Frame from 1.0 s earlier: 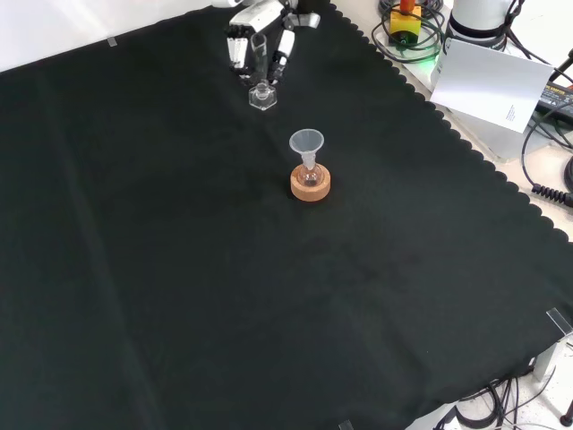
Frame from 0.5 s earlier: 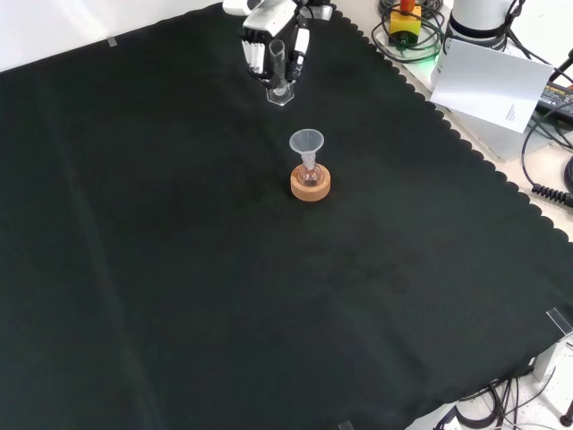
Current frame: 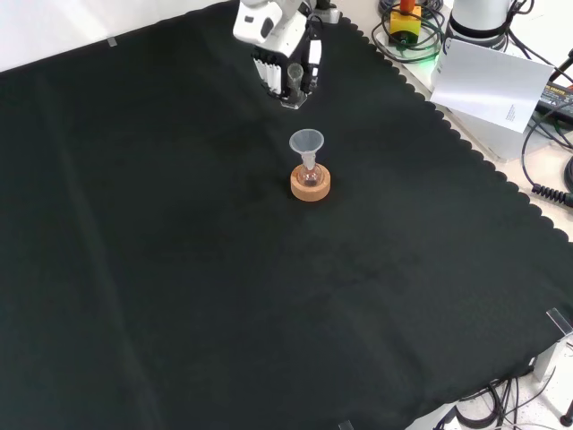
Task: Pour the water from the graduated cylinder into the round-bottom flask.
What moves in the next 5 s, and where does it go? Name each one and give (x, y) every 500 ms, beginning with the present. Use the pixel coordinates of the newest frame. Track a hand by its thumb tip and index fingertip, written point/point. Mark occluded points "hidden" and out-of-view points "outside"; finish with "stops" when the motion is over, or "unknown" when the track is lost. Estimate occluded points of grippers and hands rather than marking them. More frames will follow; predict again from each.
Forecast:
clear graduated cylinder: (294, 85) (304, 92) stops
white five-fingered robot hand: (306, 90)/(286, 97) (318, 96)/(295, 107) (315, 97)/(295, 110) (315, 98)/(295, 111) (315, 99)/(295, 111) (316, 98)/(295, 111) (316, 96)/(296, 110) (317, 94)/(298, 110) stops

